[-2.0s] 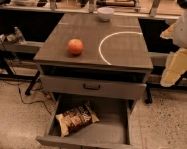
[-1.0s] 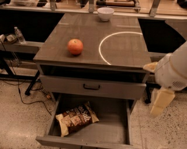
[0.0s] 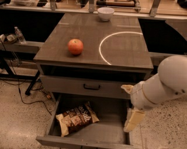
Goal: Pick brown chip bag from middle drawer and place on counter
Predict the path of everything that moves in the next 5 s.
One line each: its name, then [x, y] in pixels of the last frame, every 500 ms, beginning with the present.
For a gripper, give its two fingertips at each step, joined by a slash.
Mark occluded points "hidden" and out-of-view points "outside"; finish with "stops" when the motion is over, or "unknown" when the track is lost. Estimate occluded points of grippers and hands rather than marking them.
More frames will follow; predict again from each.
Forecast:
brown chip bag: [77, 119] [77, 119] [77, 119] [77, 119] [77, 119] [77, 119] [77, 119] [77, 119] [77, 119] [78, 117] [81, 117]
robot gripper: [122, 87]/[126, 131] [109, 94]/[114, 134] [96, 99]/[100, 136] [93, 101]/[96, 136] [90, 102]/[92, 137] [87, 103]/[87, 136] [85, 103]/[82, 134] [81, 104]/[77, 133] [77, 105]/[73, 133] [77, 111]/[75, 126] [80, 114]/[79, 123]

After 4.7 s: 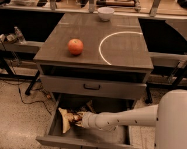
brown chip bag: [78, 117] [82, 117] [87, 118] [93, 113] [93, 112] [100, 109] [109, 105] [116, 102] [123, 90] [130, 70] [128, 47]
robot gripper: [77, 113]/[76, 124] [82, 115]/[81, 123] [86, 116]/[86, 121] [93, 111]/[93, 116] [93, 109]/[93, 115] [99, 106]/[99, 112] [109, 101]/[109, 107] [117, 98]/[117, 104] [125, 86]/[124, 92] [132, 65]/[131, 71] [130, 40]/[129, 48]

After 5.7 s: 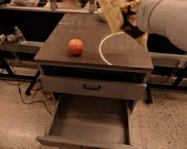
brown chip bag: [125, 16] [122, 13] [119, 11] [118, 11] [122, 15] [125, 21] [122, 29] [122, 30] stops
robot gripper: [126, 6]/[127, 16] [123, 4]/[123, 13] [120, 2]/[120, 10] [120, 2]/[120, 9] [124, 8]/[125, 15] [127, 14]/[128, 21] [124, 21]/[126, 28] [120, 18]/[128, 35] [115, 14]/[129, 42] [115, 6]/[129, 40] [121, 0]/[131, 35]

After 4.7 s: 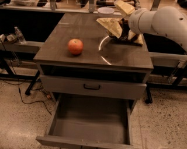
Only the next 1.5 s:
robot gripper: [115, 3]/[129, 39] [126, 0]/[134, 32] [145, 0]/[149, 19] [158, 0]/[161, 8]

